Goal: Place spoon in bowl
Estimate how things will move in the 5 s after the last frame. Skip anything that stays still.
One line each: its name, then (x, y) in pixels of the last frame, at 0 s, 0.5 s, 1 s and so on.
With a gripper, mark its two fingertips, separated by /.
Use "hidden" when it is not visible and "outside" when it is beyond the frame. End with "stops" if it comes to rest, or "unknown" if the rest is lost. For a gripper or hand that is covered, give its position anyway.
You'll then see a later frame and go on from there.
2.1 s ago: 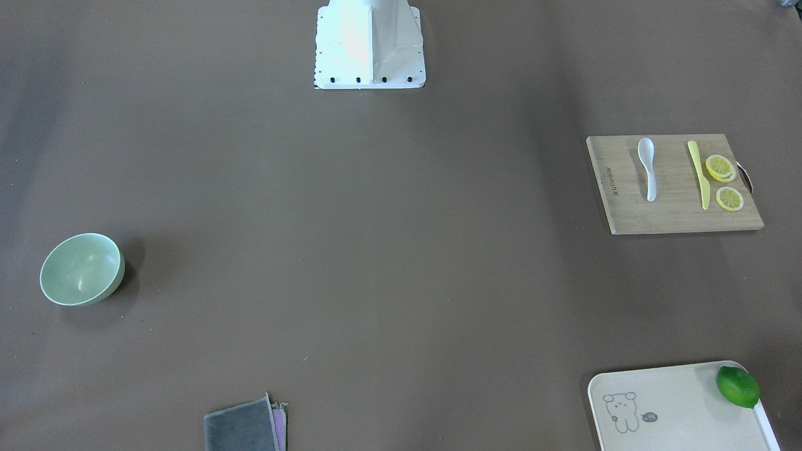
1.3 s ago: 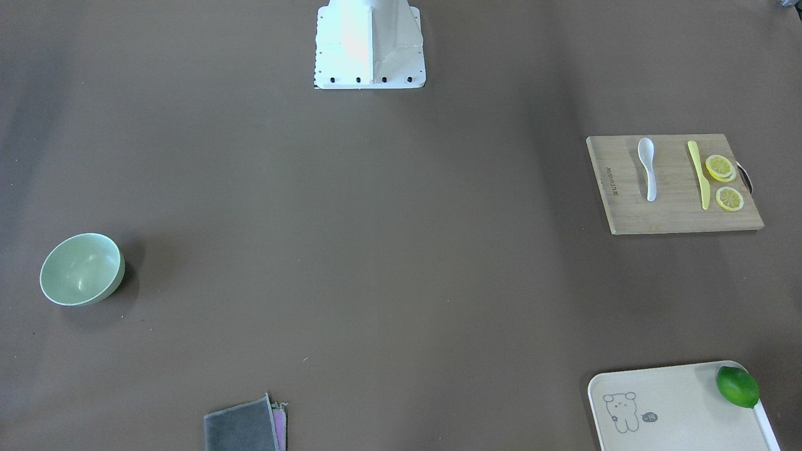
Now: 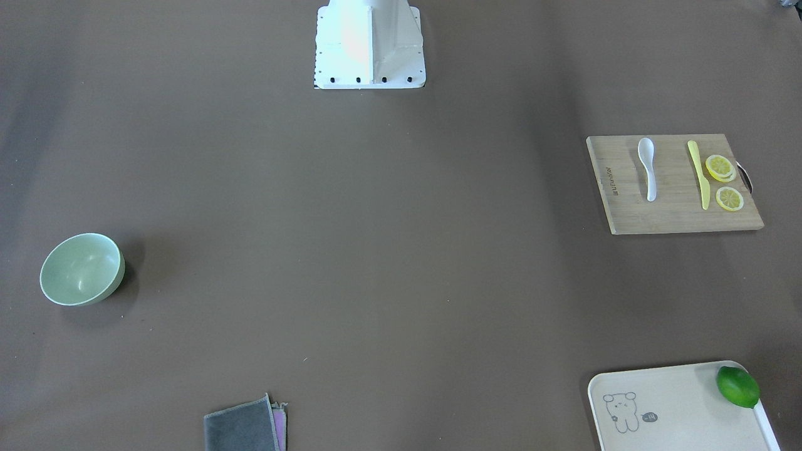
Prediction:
light green bowl: (83, 269) (83, 269) (83, 269) (83, 269) (83, 269) (83, 269) (90, 266) (154, 239) (217, 212) (279, 185) (309, 170)
robot's left gripper: outside outside outside outside outside outside outside outside outside/(765, 138) (753, 149)/(717, 148) (709, 155)/(675, 154)
robot's right gripper: outside outside outside outside (43, 251)/outside (71, 256)/(27, 257) (67, 259)/(41, 260) (71, 260)/(69, 260) (155, 227)/(153, 227) (253, 183)/(251, 183) (301, 155)/(299, 154)

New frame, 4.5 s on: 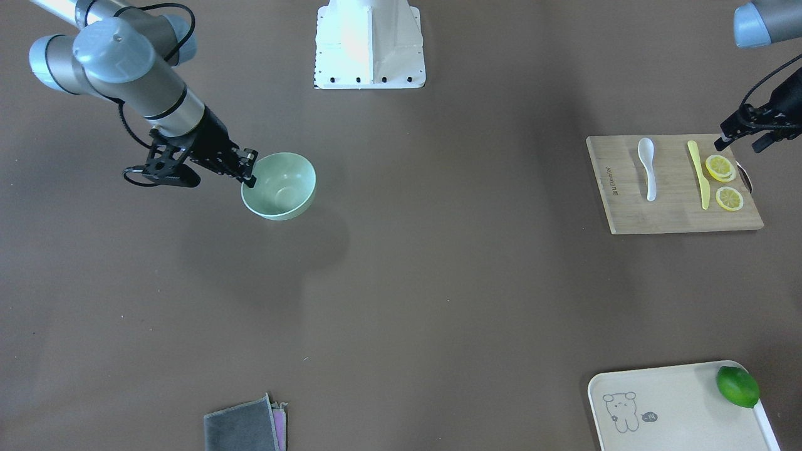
light green bowl: (278, 185) (308, 171) (337, 156) (361, 146) (363, 153) stops
white spoon: (648, 167) (648, 167) (648, 167) (648, 167) (647, 166) (639, 165) (630, 164) (569, 162) (466, 152) (393, 144) (382, 155)
robot's left gripper: (755, 149)/(719, 147) (711, 155)/(676, 154) (683, 164)/(648, 164) (670, 176)/(639, 177) (664, 178)/(639, 178) (653, 178)/(642, 178) (645, 177)/(638, 176) (584, 176)/(578, 176) (467, 167)/(460, 167) (388, 150)/(381, 149) (396, 154)/(367, 152)
robot's right gripper: (250, 184)/(248, 184) (300, 155)/(298, 155) (323, 144)/(321, 144) (333, 143)/(331, 143) (339, 142)/(328, 142) (350, 132)/(310, 130) (347, 127)/(307, 125) (315, 132)/(273, 128) (230, 159)/(184, 157) (147, 172)/(98, 171) (118, 172)/(67, 172)

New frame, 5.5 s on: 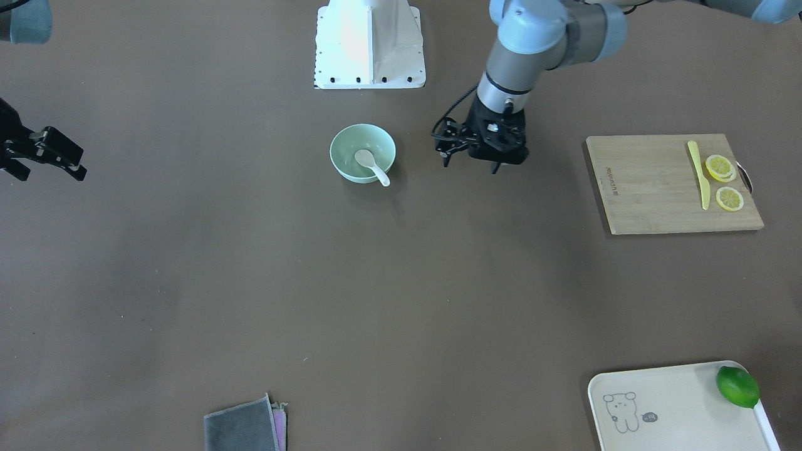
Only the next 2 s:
robot's left gripper: (490, 171)/(447, 165) (661, 186)/(613, 172) outside/(767, 149) outside outside
robot's right gripper: (81, 176)/(28, 176) outside outside outside outside

